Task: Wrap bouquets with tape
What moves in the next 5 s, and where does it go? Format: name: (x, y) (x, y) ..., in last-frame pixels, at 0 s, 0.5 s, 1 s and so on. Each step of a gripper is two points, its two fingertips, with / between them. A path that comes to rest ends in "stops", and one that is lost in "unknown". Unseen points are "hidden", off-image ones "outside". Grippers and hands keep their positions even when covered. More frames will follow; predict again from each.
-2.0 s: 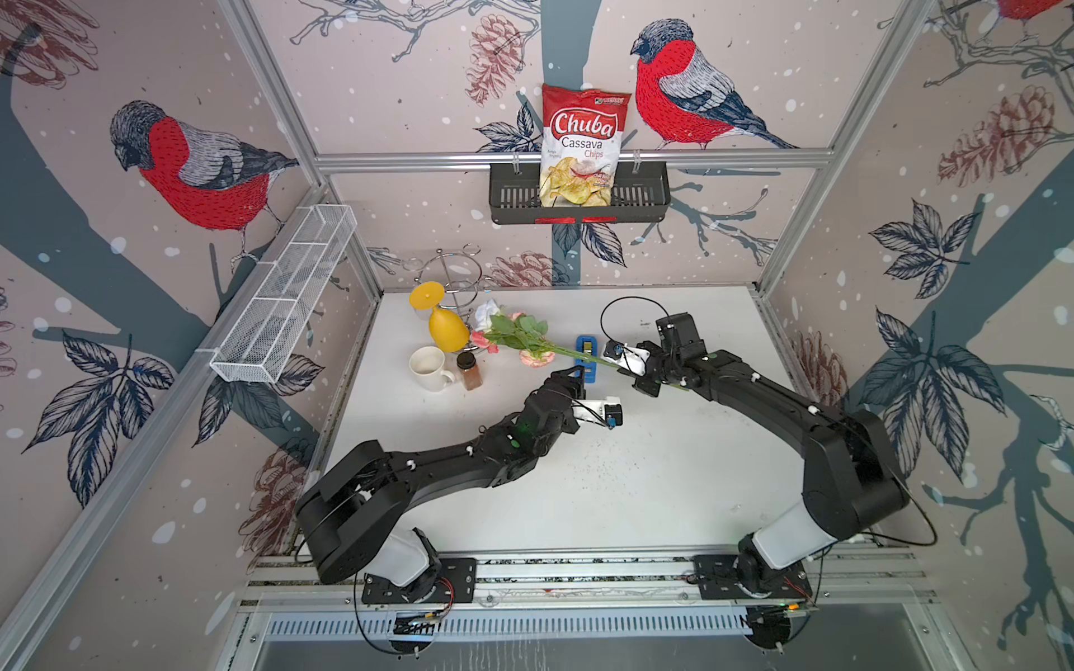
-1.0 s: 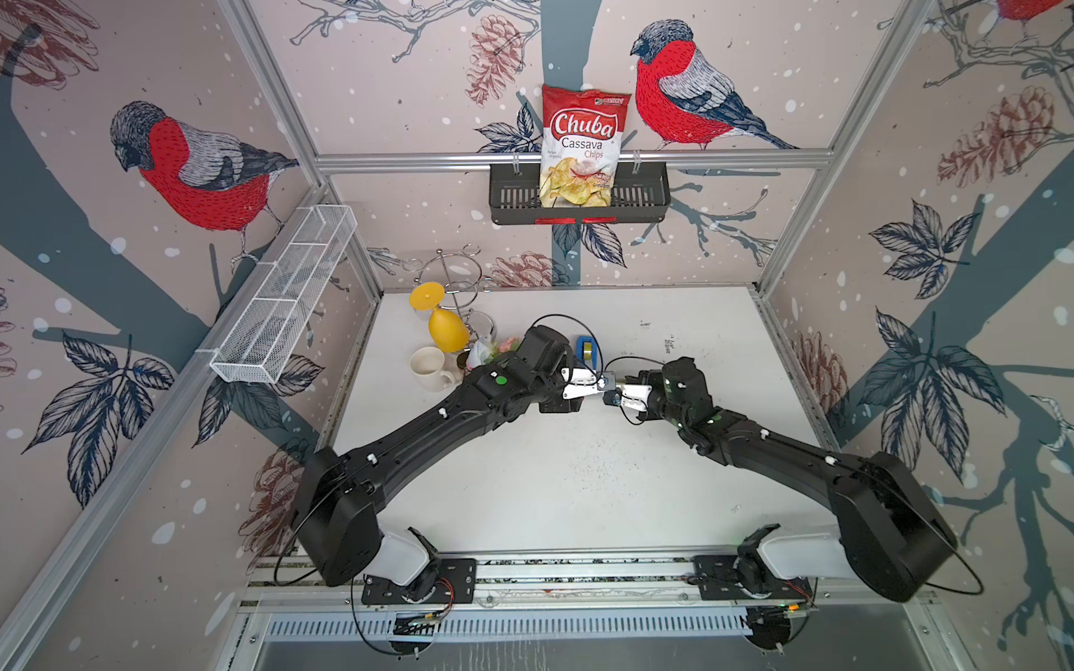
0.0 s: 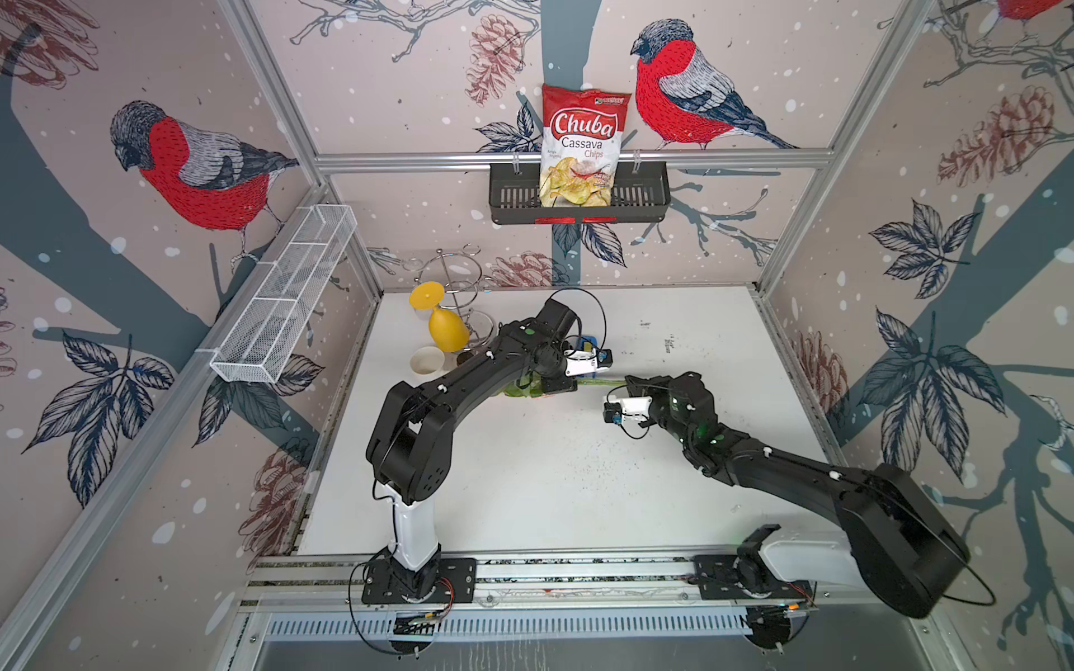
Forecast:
pink rose bouquet: (550, 377) (552, 378) (550, 378) (538, 375) (528, 377) (527, 376) (525, 376) (526, 375) (527, 373) (529, 358) (532, 358)
robot's left gripper: (573, 370)/(575, 390) (578, 380)/(578, 384) (574, 379)/(574, 382) (565, 374)/(565, 377) (565, 368)/(565, 371) (565, 367)/(565, 369) (563, 369)/(563, 372) (564, 365)/(564, 368) (564, 365)/(564, 368) (563, 363)/(563, 372) (559, 371)/(563, 388)
robot's right gripper: (626, 381)/(626, 378) (626, 382)/(628, 375) (646, 365)/(678, 332) (650, 327)/(689, 297) (616, 359)/(637, 326) (602, 373)/(615, 342) (599, 381)/(607, 357) (602, 383)/(609, 353) (605, 380)/(607, 369) (609, 376)/(609, 373) (609, 369)/(610, 367)

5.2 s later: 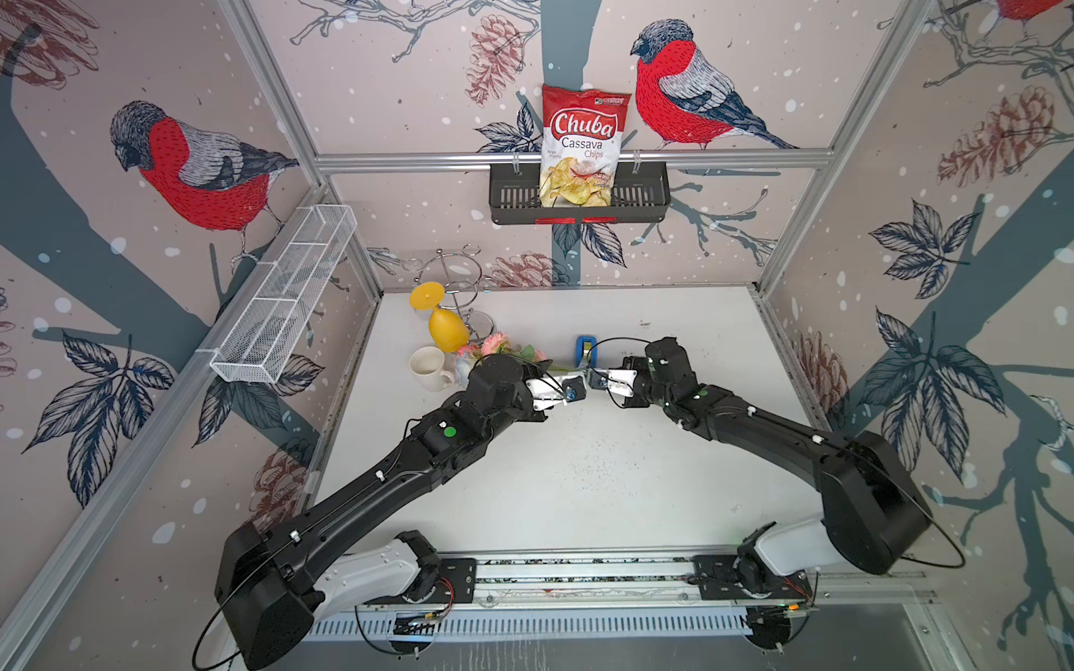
pink rose bouquet: (534, 364) (544, 376) (554, 386) (554, 386) (554, 382) (550, 391) (537, 394) (527, 403) (527, 411) stops
robot's left gripper: (552, 362)/(557, 381) (565, 374)/(568, 393) (573, 370)/(576, 390) (575, 382)/(576, 402) (574, 387)/(575, 389) (569, 395)/(569, 397) (568, 396)/(568, 398) (566, 397)/(566, 399) (563, 407)/(563, 409) stops
robot's right gripper: (610, 373)/(611, 370) (616, 384)/(617, 382) (616, 386)/(617, 384) (615, 386)/(615, 384) (607, 392)/(611, 379) (624, 404)/(649, 379) (690, 335)/(731, 331) (638, 347)/(660, 353) (592, 369)/(609, 373) (582, 375)/(593, 380) (582, 378)/(589, 382)

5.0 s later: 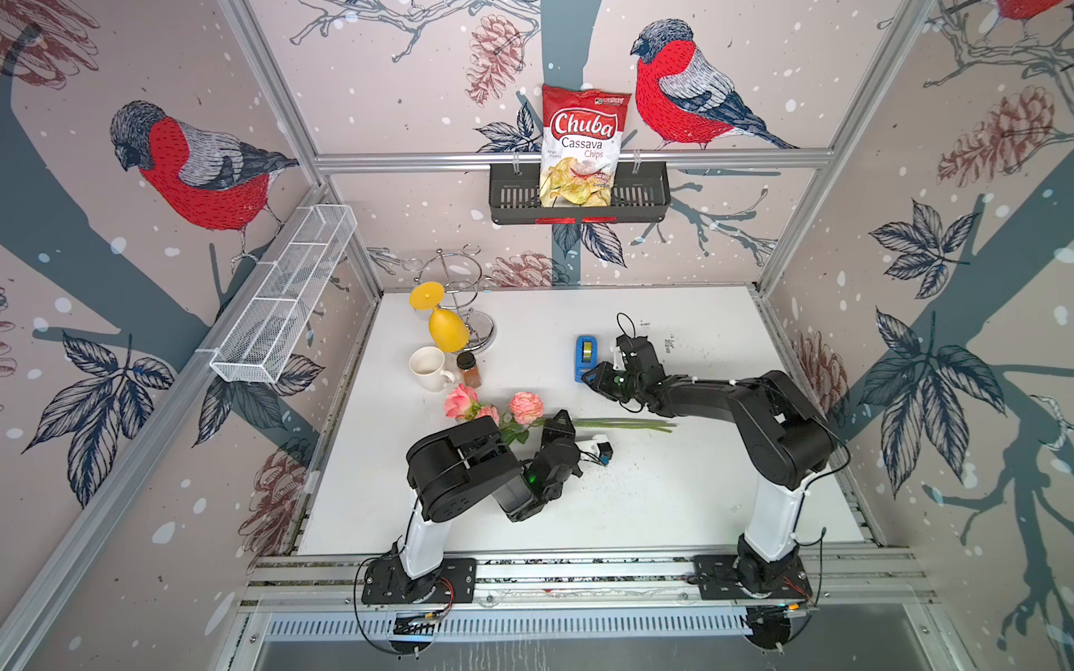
pink rose bouquet: (529, 414) (530, 415) (532, 416) (532, 409) (545, 405) (544, 399) (547, 387) (574, 353) (600, 310) (587, 306) (576, 311)
robot's left gripper: (564, 412)/(564, 413) (566, 411)/(566, 413) (571, 412)/(570, 413) (573, 403)/(573, 405) (586, 412)/(585, 414) (581, 407)/(580, 409) (587, 398)/(586, 399) (586, 372)/(588, 398) (581, 384)/(596, 417) (595, 363)/(612, 396) (605, 357)/(619, 389)
robot's right gripper: (582, 378)/(589, 382) (584, 383)/(584, 383) (585, 390)/(585, 390) (595, 347)/(613, 353) (623, 361)/(655, 357) (612, 430)/(641, 415) (613, 454)/(630, 443) (638, 413)/(640, 412) (645, 397)/(647, 396) (641, 404)/(643, 402) (635, 412)/(637, 410)

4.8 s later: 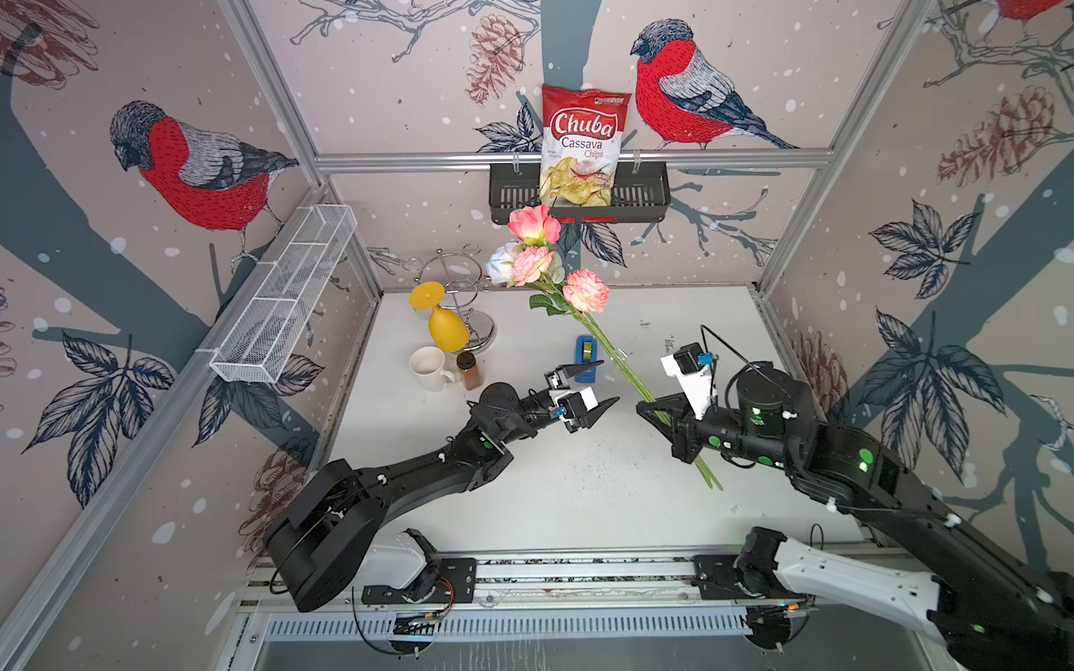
pink rose bouquet: (579, 310) (573, 312) (572, 312) (590, 303) (606, 304) (600, 315) (578, 331) (568, 335) (581, 333) (598, 325) (617, 310)
robot's left gripper: (603, 362)/(617, 395) (604, 361)/(615, 388) (605, 368)/(611, 383) (604, 382)/(604, 383) (594, 391)/(594, 392) (597, 387)/(597, 388) (618, 366)/(619, 367) (626, 350)/(626, 351) (634, 347)/(634, 349) (637, 314)/(648, 340) (622, 281)/(649, 316)
robot's right gripper: (637, 408)/(639, 407) (635, 412)/(636, 410) (634, 412)/(636, 410) (640, 404)/(641, 403) (649, 386)/(652, 385) (640, 398)/(642, 397) (623, 411)/(625, 410) (612, 420)/(614, 418) (616, 418)/(618, 416) (627, 415)/(629, 414) (648, 397)/(651, 396)

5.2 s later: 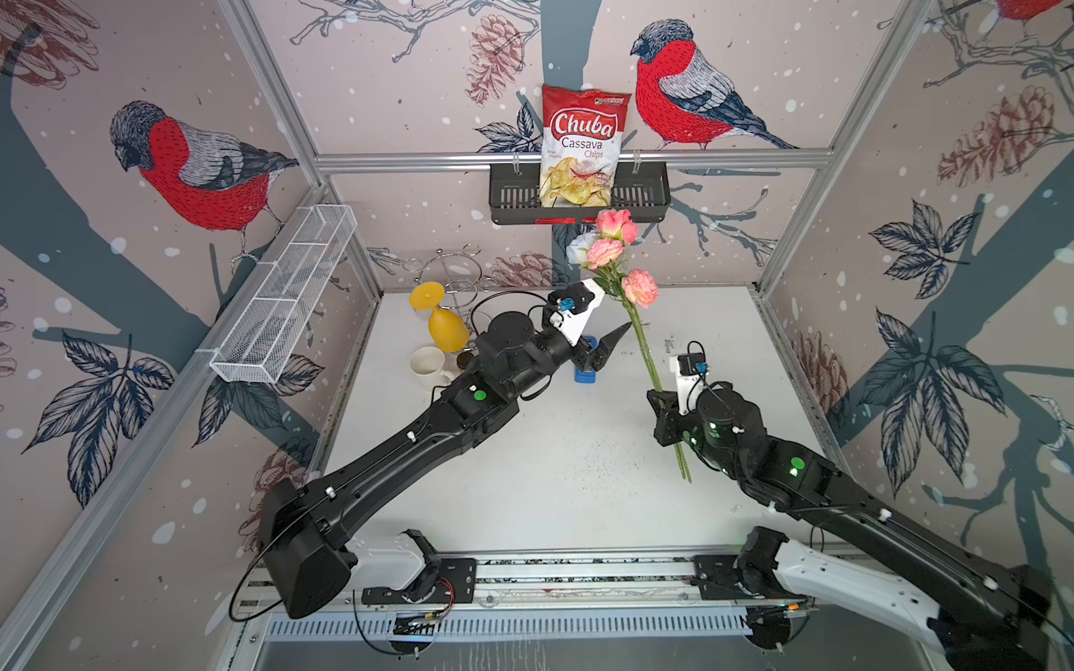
pink rose bouquet: (626, 304) (623, 299) (612, 281) (605, 273) (597, 276) (587, 271) (577, 258) (588, 241) (594, 237) (586, 230) (569, 238)
robot's left gripper: (596, 289)/(629, 322) (571, 321)/(599, 330) (607, 334)/(621, 332) (617, 334)/(628, 331) (615, 327)/(626, 325) (618, 328)/(623, 327) (608, 322)/(609, 322) (626, 325)/(627, 327) (618, 316)/(628, 330) (596, 319)/(614, 326) (594, 308)/(611, 310)
robot's right gripper: (649, 393)/(651, 393) (642, 391)/(645, 390) (638, 380)/(640, 379) (632, 374)/(635, 373) (627, 377)/(629, 376) (624, 380)/(626, 378) (631, 376)/(657, 366) (613, 391)/(631, 370) (613, 381)/(615, 379) (615, 362)/(618, 360) (617, 358)/(620, 356)

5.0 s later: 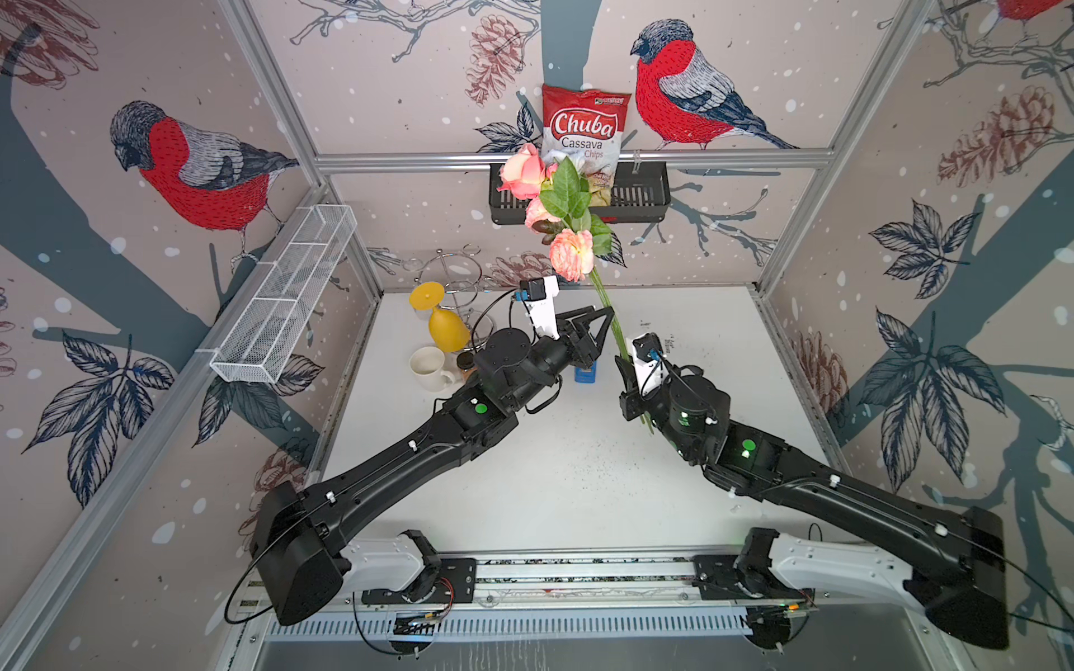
pink rose bouquet: (569, 238) (600, 220) (594, 221) (579, 225) (579, 225) (578, 224) (577, 221) (572, 219) (560, 224) stops
robot's left gripper: (594, 308)/(611, 310) (578, 323)/(591, 325) (572, 305)/(589, 319) (584, 304)/(598, 312) (592, 304)/(593, 305) (572, 306)/(573, 306) (564, 307)/(580, 317) (577, 299)/(600, 314) (579, 293)/(593, 299) (585, 297)/(586, 297) (568, 297)/(569, 297)
robot's right gripper: (617, 358)/(620, 356) (626, 352)/(629, 351) (619, 358)/(622, 356) (611, 359)/(614, 357) (607, 361)/(610, 359) (610, 359)/(613, 358) (609, 359)/(612, 357) (601, 356)/(605, 354) stops

